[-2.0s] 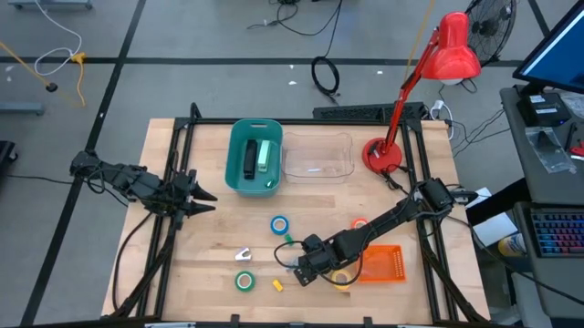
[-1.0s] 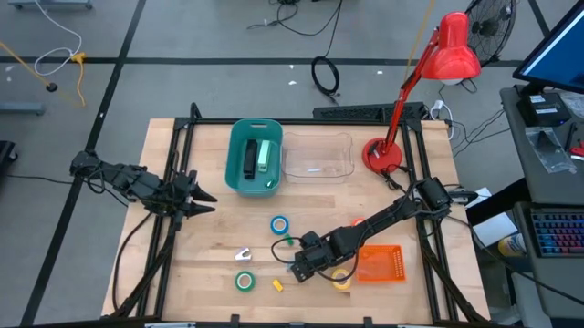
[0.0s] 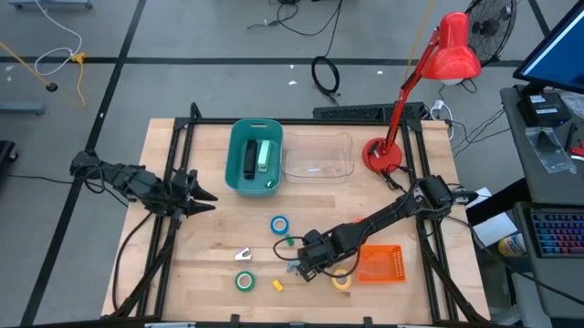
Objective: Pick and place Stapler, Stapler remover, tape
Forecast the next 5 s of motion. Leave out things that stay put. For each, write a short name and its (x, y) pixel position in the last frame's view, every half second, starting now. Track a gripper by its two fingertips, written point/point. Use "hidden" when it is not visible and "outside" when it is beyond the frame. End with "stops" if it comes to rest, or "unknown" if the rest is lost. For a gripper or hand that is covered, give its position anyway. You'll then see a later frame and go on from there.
robot's left gripper: (218, 200)/(216, 208) (225, 197)/(224, 204) (241, 202)/(239, 209) (255, 200)/(254, 208) (259, 197)/(257, 205) (260, 196)/(259, 203) (261, 194)/(260, 201) (262, 193)/(260, 199) stops
robot's right gripper: (315, 265)/(317, 263) (291, 240)/(293, 239) (265, 207)/(266, 205) (260, 206)/(260, 203) (260, 204)/(260, 202) (258, 204)/(259, 202) (257, 204)/(258, 202) (258, 201)/(258, 199) (258, 200)/(258, 198) (258, 201)/(259, 197) (258, 205)/(260, 196)

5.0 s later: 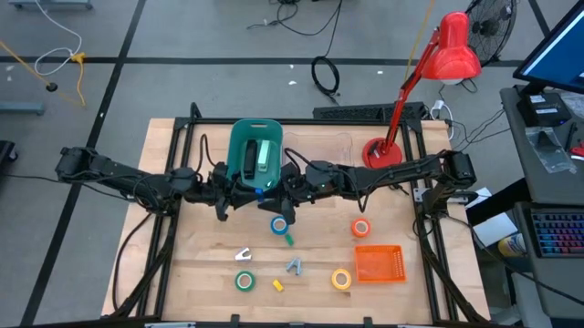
small blue stapler: (259, 195) (259, 197) (256, 187) (255, 174) hidden hidden hidden hidden hidden (262, 181) (262, 181)
robot's left gripper: (263, 193)/(261, 195) (262, 196)/(261, 199) (261, 186)/(261, 188) (253, 166)/(255, 167) (260, 169)/(262, 171) (258, 171)/(259, 173) (259, 174)/(261, 176) (261, 178)/(262, 180) (259, 176)/(264, 184) (260, 159)/(265, 169) (243, 158)/(245, 169)
robot's right gripper: (258, 205)/(260, 196) (265, 214)/(269, 205) (283, 224)/(287, 215) (298, 220)/(303, 210) (303, 200)/(309, 189) (305, 200)/(311, 189) (305, 200)/(311, 189) (304, 200)/(310, 189) (304, 200)/(310, 189) (304, 200)/(310, 190) (292, 208)/(296, 197)

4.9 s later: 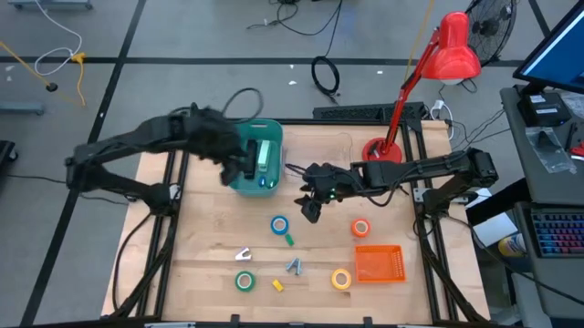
robot's left gripper: (247, 155)/(250, 167) (227, 170)/(228, 182) (222, 178)/(221, 190) stops
robot's right gripper: (295, 202)/(300, 191) (290, 225)/(294, 214) (282, 236)/(286, 226) (277, 231)/(282, 222) (280, 235)/(286, 226) (283, 242)/(291, 234) (288, 240)/(297, 233) (286, 242)/(295, 235) (282, 244)/(290, 238) stops

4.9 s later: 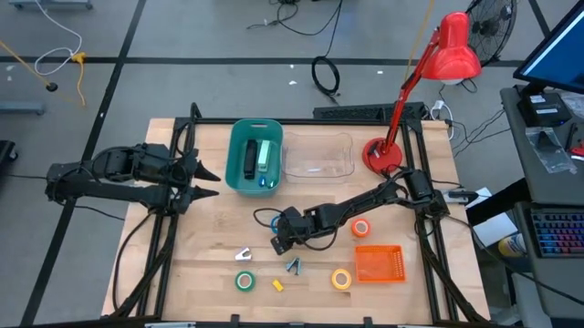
robot's right gripper: (279, 241)/(289, 236) (281, 240)/(290, 235) (288, 238)/(294, 235) (301, 239)/(305, 237) (304, 240)/(306, 239) (302, 239)/(307, 237) (297, 235)/(306, 230) (297, 238)/(307, 233) (296, 242)/(307, 237) (301, 245)/(309, 241) (310, 244)/(315, 241)

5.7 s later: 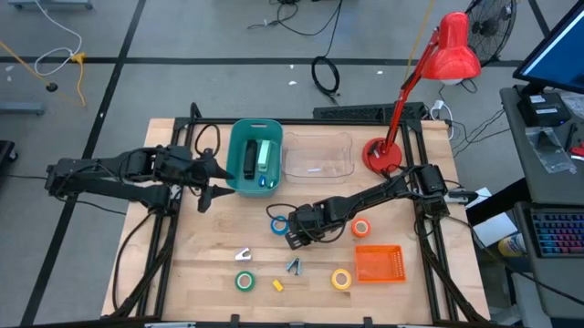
small green stapler: hidden hidden hidden (272, 207) (264, 204) (260, 202) (261, 199) (261, 196) (260, 192) stops
robot's left gripper: (235, 178)/(235, 190) (235, 178)/(235, 191) (236, 178)/(236, 191) (240, 181)/(238, 193) (254, 192)/(250, 204) (271, 193)/(268, 204) (264, 189)/(262, 200) (265, 186)/(263, 197) (265, 184)/(264, 195) stops
robot's right gripper: (314, 242)/(317, 240) (313, 241)/(315, 240) (309, 230)/(311, 229) (283, 216)/(285, 215) (263, 207)/(264, 206) (262, 210)/(262, 208) (261, 204)/(261, 203) (260, 197)/(260, 196) stops

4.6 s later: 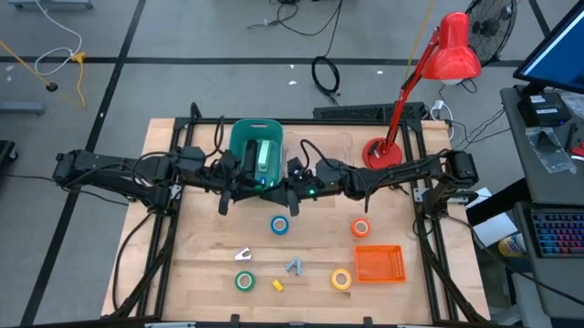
robot's left gripper: (265, 186)/(264, 192) (265, 187)/(264, 190) (265, 185)/(264, 188) (261, 171)/(262, 174) (258, 166)/(259, 168) (257, 165)/(258, 167) (254, 170)/(255, 172) (256, 174)/(257, 176) (255, 174)/(258, 177) (254, 172)/(259, 180) (255, 166)/(262, 176)
robot's right gripper: (260, 194)/(260, 192) (260, 194)/(260, 191) (262, 202)/(262, 196) (270, 212)/(272, 207) (294, 213)/(297, 210) (317, 190)/(318, 189) stops

